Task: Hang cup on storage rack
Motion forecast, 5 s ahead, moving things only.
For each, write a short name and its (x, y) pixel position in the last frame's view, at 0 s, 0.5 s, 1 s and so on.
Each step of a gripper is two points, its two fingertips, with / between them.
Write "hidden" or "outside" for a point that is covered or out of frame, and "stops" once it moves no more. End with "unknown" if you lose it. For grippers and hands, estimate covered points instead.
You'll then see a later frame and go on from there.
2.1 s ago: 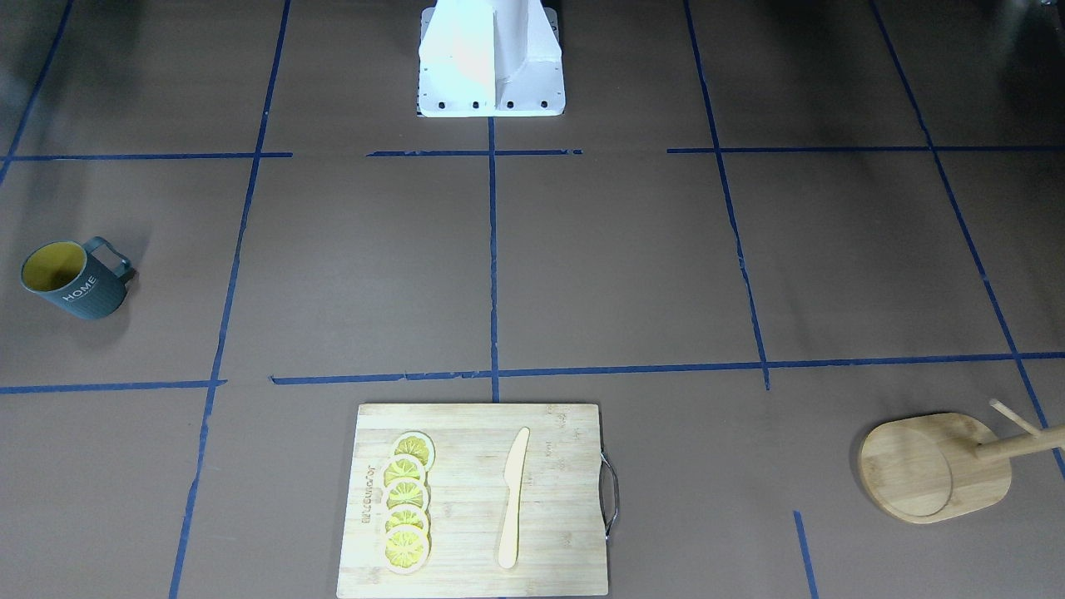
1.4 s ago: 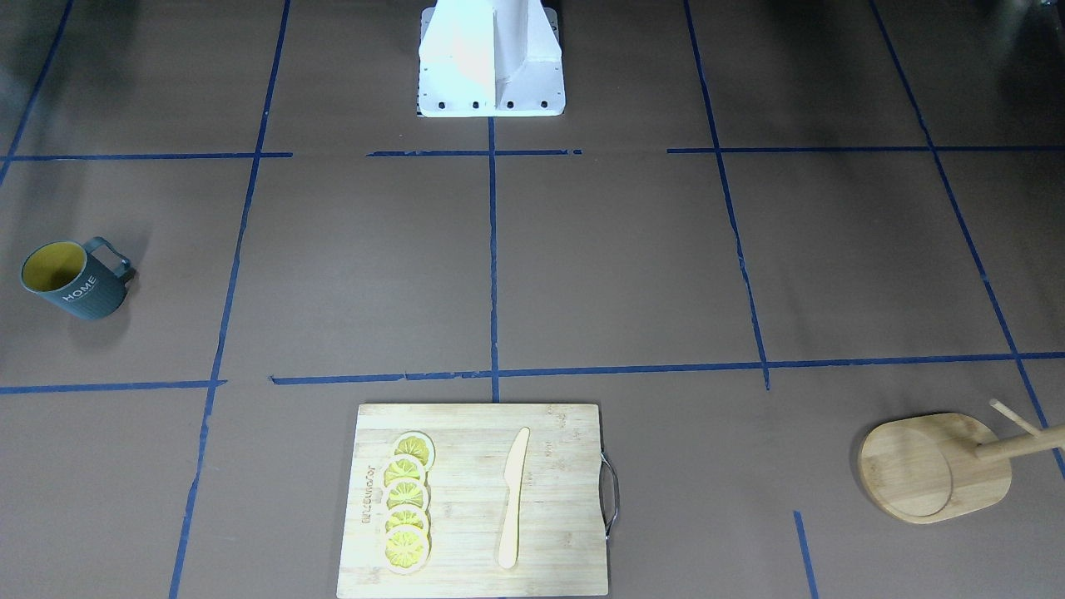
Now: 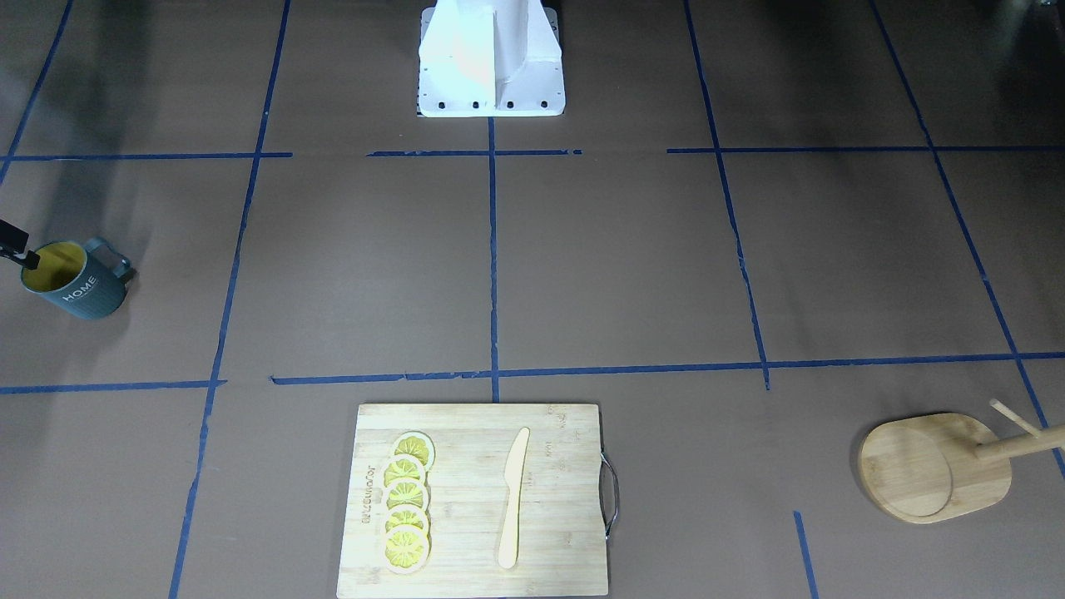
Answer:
blue mug with yellow interior: (77, 280) (124, 284) (172, 289) (236, 291) (398, 277) (459, 268) (479, 261) (483, 263) stops
robot's left gripper: outside outside outside outside outside outside outside outside outside/(1062, 197) (996, 248)/(938, 213) (778, 270)/(734, 225)
robot's right gripper: (39, 267)/outside (57, 272)/(16, 276) (76, 280)/(73, 280) (210, 299)/(207, 299) (386, 277)/(383, 278) (439, 261)/(436, 261) (452, 258)/(449, 257) (461, 254)/(457, 254) (475, 254)/(451, 253) (426, 257)/(363, 253) (253, 284)/(186, 280)

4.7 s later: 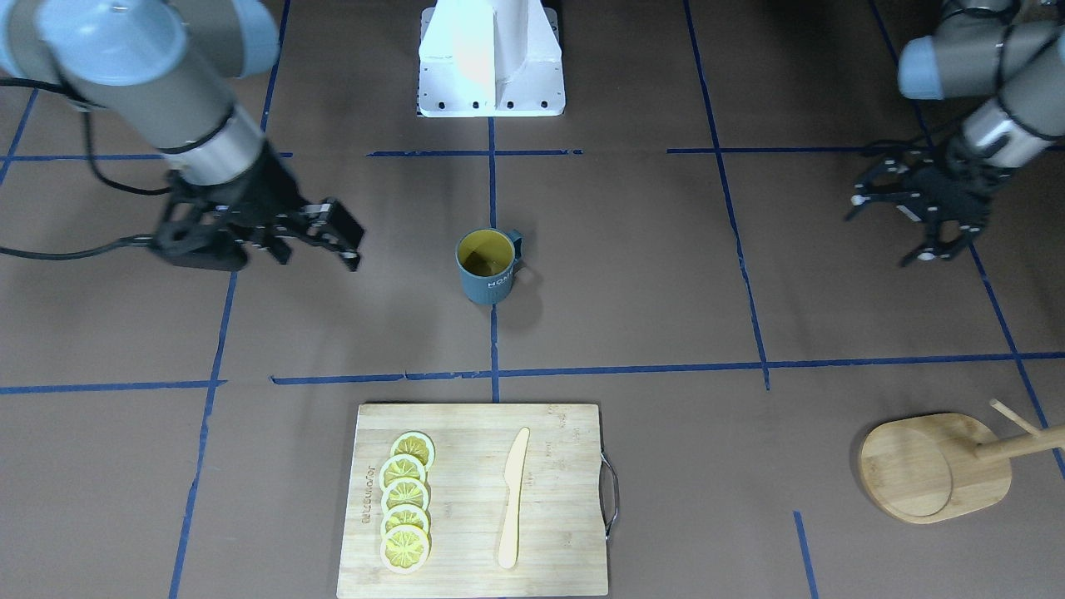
blue mug with yellow interior: (488, 266) (488, 266) (488, 266) (488, 266) (488, 266) (488, 266) (488, 266) (488, 266) (520, 281) (633, 331) (746, 381)
robot's left gripper: (903, 262)/(853, 220) (689, 260)/(651, 213) (560, 233)/(528, 189) (520, 224)/(487, 184) (536, 245)/(496, 210) (536, 254)/(496, 220) (528, 260)/(495, 230) (520, 260)/(501, 243) (515, 257)/(505, 249) (539, 280)/(528, 273) (642, 331)/(639, 328)
robot's right gripper: (357, 265)/(293, 259) (186, 296)/(116, 294) (140, 309)/(67, 310) stops

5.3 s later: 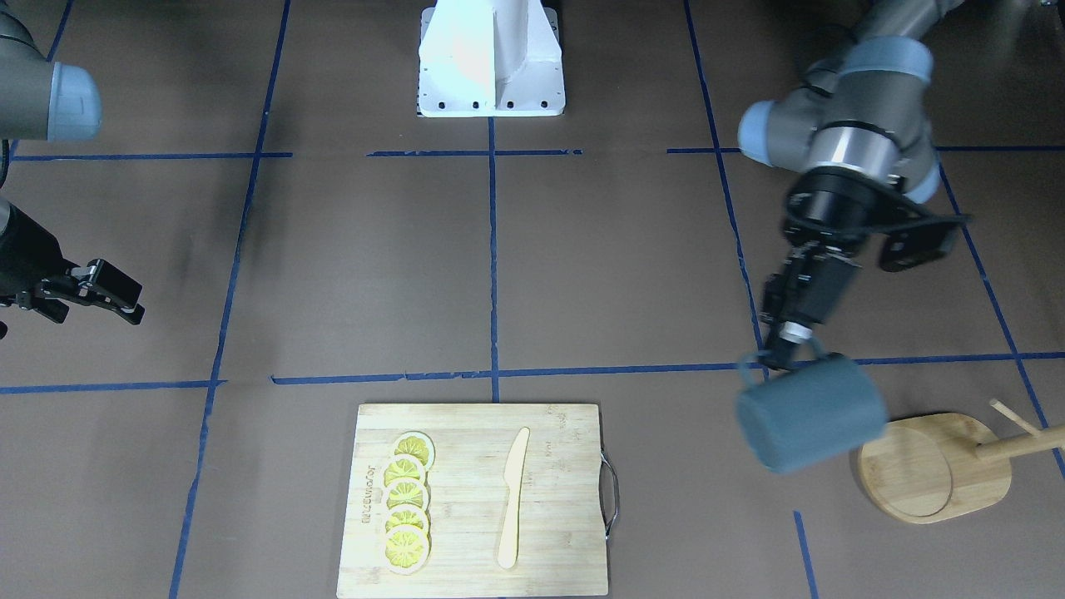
blue mug with yellow interior: (810, 409) (901, 433) (992, 457) (1048, 468) (1056, 462) stops
robot's left gripper: (772, 372)/(781, 372) (980, 419)/(1001, 422) (1040, 428)/outside (1051, 419)/outside (1060, 415)/outside (1063, 412)/outside (1036, 400)/outside (996, 346)/(1048, 338) (1004, 337)/(981, 316) outside/(1012, 325) outside/(1047, 307)
robot's right gripper: (138, 317)/(67, 316) (141, 317)/(71, 316) (152, 318)/(83, 318) (156, 323)/(87, 325) (157, 323)/(88, 325) (161, 322)/(92, 324) (162, 321)/(94, 323) (162, 320)/(93, 323) (99, 325)/(26, 329) outside outside

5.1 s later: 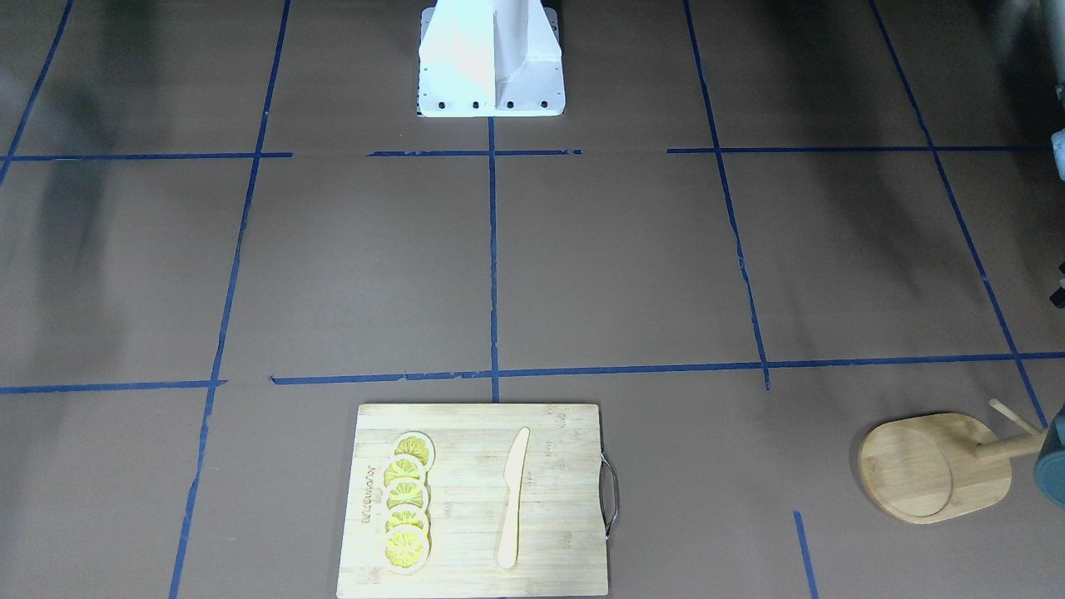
robot's left gripper: outside/(1050, 303) outside outside outside outside outside/(1058, 182) stops

